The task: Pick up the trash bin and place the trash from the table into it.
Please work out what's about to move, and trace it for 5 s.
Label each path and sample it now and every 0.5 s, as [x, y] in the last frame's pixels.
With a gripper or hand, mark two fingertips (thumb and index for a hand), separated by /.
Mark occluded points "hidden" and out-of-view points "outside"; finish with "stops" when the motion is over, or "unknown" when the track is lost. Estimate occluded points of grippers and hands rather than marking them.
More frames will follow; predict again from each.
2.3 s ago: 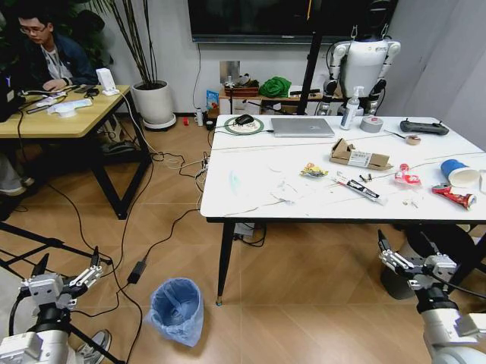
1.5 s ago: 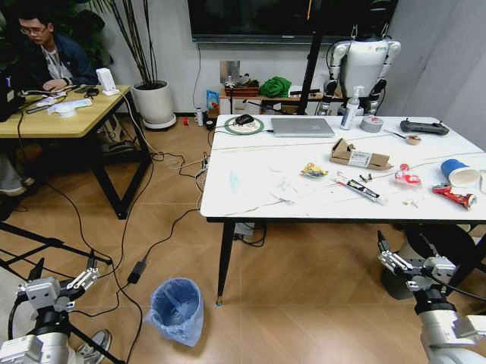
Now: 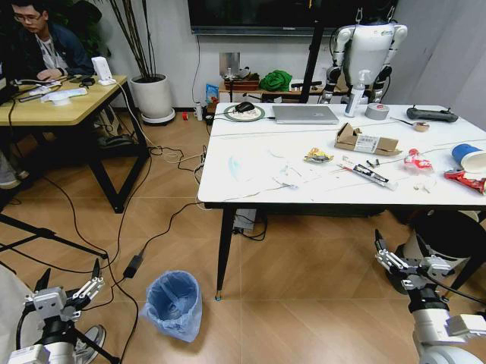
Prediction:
trash bin with blue liner: [173, 305] [172, 303] [171, 301] [170, 299] [168, 297] [167, 295] [166, 292] [165, 290] [164, 288] [162, 286] [161, 284]
crumpled white tissue: [292, 175] [293, 170] [295, 165] [297, 158] [299, 151] [300, 146] [302, 139] [304, 132] [306, 125] [308, 119] [309, 113]
light blue face mask: [240, 168] [240, 162] [240, 157] [240, 151] [240, 145] [240, 140] [240, 134] [240, 127] [240, 121] [240, 116] [241, 111]
hand on the left: [44, 72]/[40, 77] [42, 68]/[37, 74] [40, 64]/[36, 70] [38, 61]/[34, 66] [36, 57]/[31, 62] [35, 54]/[29, 59] [32, 50]/[27, 55] [30, 46]/[25, 51] [28, 42]/[23, 47] [27, 39]/[21, 44] [25, 35]/[20, 41]
hand on the right: [44, 72]/[37, 77] [42, 68]/[35, 74] [40, 64]/[33, 69] [38, 61]/[31, 65] [36, 57]/[29, 62] [34, 54]/[27, 58] [32, 50]/[25, 54] [29, 46]/[23, 50] [27, 42]/[21, 46] [26, 39]/[19, 43] [24, 35]/[17, 39]
robot's left gripper: [53, 271]/[96, 262] [53, 271]/[96, 262] [55, 273]/[98, 263] [55, 273]/[98, 264] [55, 282]/[98, 273] [57, 286]/[99, 277] [58, 287]/[100, 278] [60, 287]/[101, 280] [60, 289]/[102, 281] [64, 294]/[105, 286] [61, 295]/[103, 288]
robot's right gripper: [415, 237]/[380, 233] [414, 236]/[379, 233] [414, 235]/[380, 232] [414, 235]/[380, 232] [405, 239]/[371, 236] [400, 242]/[367, 239] [394, 245]/[360, 248] [395, 243]/[361, 249] [396, 238]/[362, 242] [394, 236]/[360, 240] [395, 231]/[360, 234]

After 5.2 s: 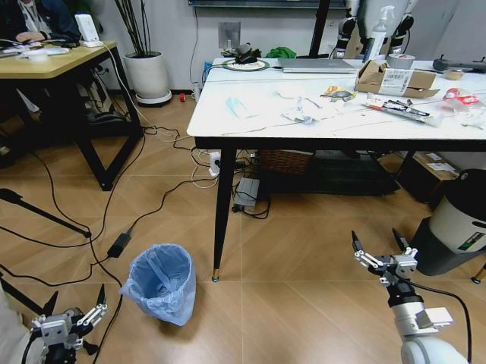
trash bin with blue liner: [161, 284] [161, 284] [161, 284] [161, 284] [161, 284] [161, 284] [163, 284] [166, 288] [172, 296] [172, 293] [185, 301]
robot's left gripper: [60, 294]/[101, 287] [68, 281]/[104, 271] [104, 276]/[133, 267] [124, 284]/[150, 276] [119, 287]/[145, 277] [121, 286]/[146, 276] [132, 284]/[144, 279] [140, 283]/[140, 283] [145, 285]/[145, 285] [142, 277]/[142, 277] [154, 283]/[154, 283]
robot's right gripper: [390, 231]/[356, 234] [378, 243]/[345, 247] [383, 257]/[349, 259] [394, 269]/[358, 271] [392, 269]/[356, 271] [392, 268]/[356, 270] [391, 265]/[355, 267] [391, 263]/[355, 265] [391, 263]/[356, 266] [390, 260]/[355, 265] [387, 262]/[353, 268]

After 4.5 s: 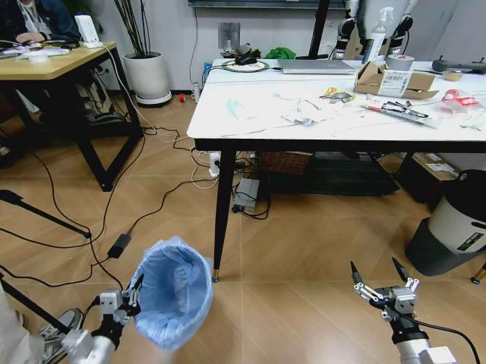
trash bin with blue liner: [172, 293] [185, 301] [201, 309] [208, 306] [208, 306] [208, 306] [209, 308] [211, 311] stops
crumpled white tissue: [310, 111] [310, 111] [310, 111] [310, 111] [307, 119] [305, 127] [303, 134] [301, 141] [300, 148] [298, 154] [296, 160]
light blue face mask: [241, 108] [241, 108] [241, 108] [241, 108] [240, 116] [240, 123] [240, 129] [240, 135] [240, 142] [240, 148] [240, 153]
hand on the left: [24, 34]/[19, 39] [24, 34]/[19, 39] [24, 34]/[19, 39] [24, 34]/[19, 39] [26, 39]/[21, 44] [28, 43]/[23, 48] [31, 47]/[25, 52] [33, 51]/[28, 56] [35, 55]/[30, 60] [37, 58]/[32, 64] [39, 62]/[34, 67]
hand on the right: [24, 34]/[17, 38] [24, 34]/[17, 38] [24, 34]/[17, 38] [24, 34]/[17, 38] [26, 39]/[19, 43] [28, 43]/[21, 48] [30, 47]/[23, 52] [32, 51]/[25, 55] [35, 55]/[28, 59] [37, 58]/[30, 63] [38, 62]/[32, 67]
robot's left gripper: [142, 277]/[142, 277] [154, 283]/[154, 283] [165, 293]/[165, 293] [172, 291]/[173, 291] [173, 290]/[173, 290] [173, 289]/[173, 289] [173, 294]/[174, 294] [175, 297]/[175, 297] stops
robot's right gripper: [390, 260]/[355, 265] [387, 262]/[353, 268] [389, 270]/[355, 276] [396, 270]/[361, 276] stops

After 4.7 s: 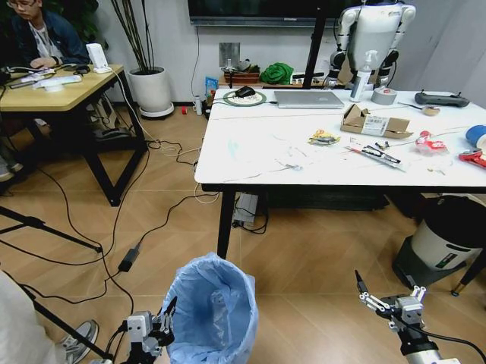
trash bin with blue liner: [211, 313] [211, 313] [211, 313] [211, 313] [211, 314] [212, 315] [209, 313] [206, 309] [209, 307] [182, 308] [170, 310]
crumpled white tissue: [297, 156] [295, 162] [294, 167] [292, 173] [291, 178] [289, 183] [288, 187] stops
light blue face mask: [240, 149] [240, 155] [240, 160] [240, 165] [240, 170] [240, 175] [240, 178] stops
hand on the left: [38, 60]/[33, 65] [40, 63]/[35, 69] [42, 67]/[37, 72] [43, 71]/[39, 76] [45, 74]/[41, 79] [48, 77]/[43, 82] [49, 80]/[44, 85] [49, 81]/[45, 86] [49, 81]/[45, 86] [47, 70]/[46, 74] [40, 27]/[51, 23]
hand on the right: [37, 60]/[30, 64] [39, 63]/[32, 68] [41, 67]/[34, 72] [43, 71]/[36, 75] [45, 74]/[38, 78] [47, 77]/[40, 82] stops
robot's left gripper: [175, 300]/[175, 300] [174, 300]/[174, 300] [174, 301]/[174, 301] [174, 300]/[174, 300] [174, 301]/[174, 301] [175, 303]/[175, 303] [175, 302]/[175, 302] [167, 294]/[167, 294] [174, 296]/[174, 296] [143, 296]/[143, 296] [130, 300]/[130, 300]
robot's right gripper: [395, 268]/[360, 274] [395, 268]/[360, 273] [395, 267]/[360, 272] [395, 266]/[359, 272] [396, 264]/[360, 270] [396, 263]/[360, 269] [396, 262]/[360, 268] [392, 257]/[356, 263] [390, 216]/[355, 220] [365, 193]/[335, 196] [332, 182]/[307, 184]

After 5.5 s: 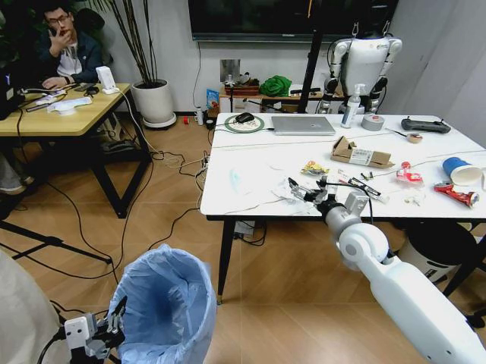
trash bin with blue liner: [164, 307] [165, 308] [164, 309] [164, 309] [175, 308] [203, 307] [231, 305] [234, 295] [234, 292] [234, 292] [231, 294]
crumpled white tissue: [287, 190] [287, 190] [287, 189] [288, 186] [296, 180] [302, 174] [294, 180] [255, 220] [230, 242] [221, 245] [226, 252]
hand on the left: [49, 30]/[59, 28] [45, 72]/[53, 78] outside outside outside outside outside outside outside outside outside
robot's left gripper: [124, 300]/[124, 300] [124, 303]/[124, 303] [123, 304]/[123, 304] [124, 303]/[124, 303] [133, 304]/[133, 304] [176, 291]/[176, 291] [196, 291]/[196, 291] [200, 273]/[200, 273] stops
robot's right gripper: [319, 184]/[295, 183] [308, 187]/[285, 183] [303, 188]/[284, 184] [296, 186]/[289, 185] [296, 181]/[296, 181] [330, 164]/[330, 164] [302, 180]/[302, 180] [262, 228]/[262, 229] [236, 257]/[236, 257] [226, 250]/[223, 260] [234, 242]/[226, 271]

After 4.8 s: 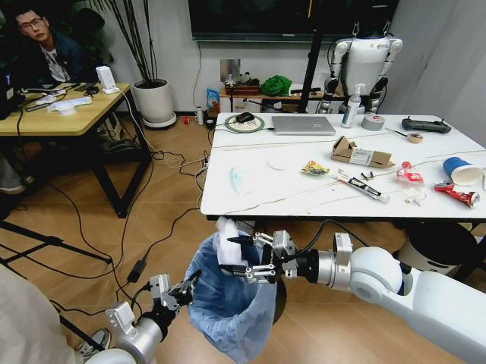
trash bin with blue liner: [235, 294] [224, 295] [214, 295] [206, 295] [205, 294] [204, 293] [209, 292] [215, 292] [221, 291] [228, 288] [235, 285]
crumpled white tissue: [229, 245] [222, 264] [215, 282] [209, 297] [209, 295] [208, 293] [213, 293] [219, 292] [224, 291] [229, 289] [235, 287]
light blue face mask: [240, 180] [240, 180] [240, 180] [240, 180] [240, 180] [239, 180] [233, 194] [227, 207] [220, 220] [229, 242] [237, 264]
robot's left gripper: [199, 273]/[199, 273] [196, 276]/[197, 275] [180, 278]/[180, 278] [166, 278]/[167, 278] [167, 277]/[167, 277] [166, 276]/[166, 276] [167, 276]/[167, 276] [177, 276]/[177, 276] [184, 272]/[184, 272] [196, 270]/[196, 270] [202, 263]/[203, 263]
robot's right gripper: [230, 244]/[225, 265] [240, 229]/[229, 263] [262, 171]/[240, 180] [252, 174]/[230, 181] [250, 175]/[228, 181] [249, 181]/[235, 185] [244, 180]/[242, 181] [234, 165]/[234, 165] [237, 226]/[237, 226] [228, 248]/[228, 248] [234, 243]/[233, 248]

